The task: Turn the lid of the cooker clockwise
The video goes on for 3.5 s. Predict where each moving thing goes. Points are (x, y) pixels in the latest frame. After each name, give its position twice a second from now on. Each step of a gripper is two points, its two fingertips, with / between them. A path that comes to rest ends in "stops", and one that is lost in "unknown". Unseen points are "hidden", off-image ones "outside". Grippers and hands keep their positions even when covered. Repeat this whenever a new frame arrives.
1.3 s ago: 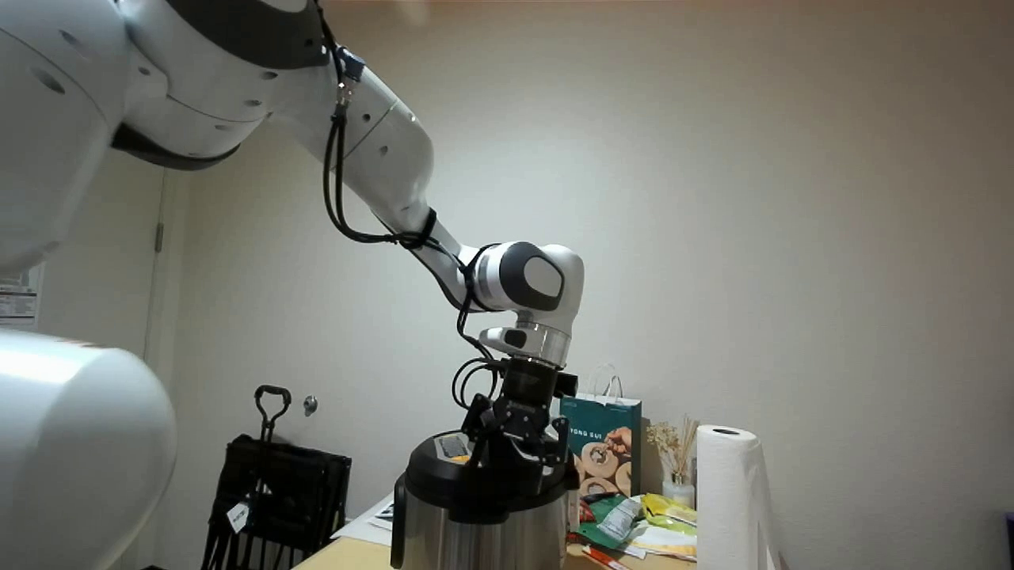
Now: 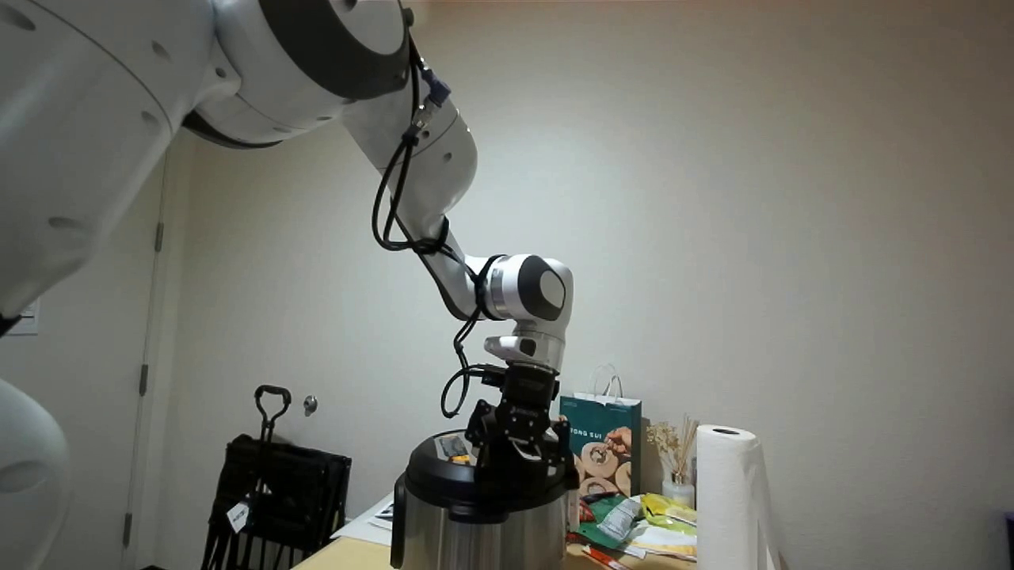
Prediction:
gripper: (480, 479)/(539, 493) (469, 480)/(528, 495) (461, 478)/(519, 499) (412, 448)/(467, 478) (404, 438)/(459, 466) (404, 438)/(459, 466) (422, 420)/(478, 444) (436, 402)/(493, 424)

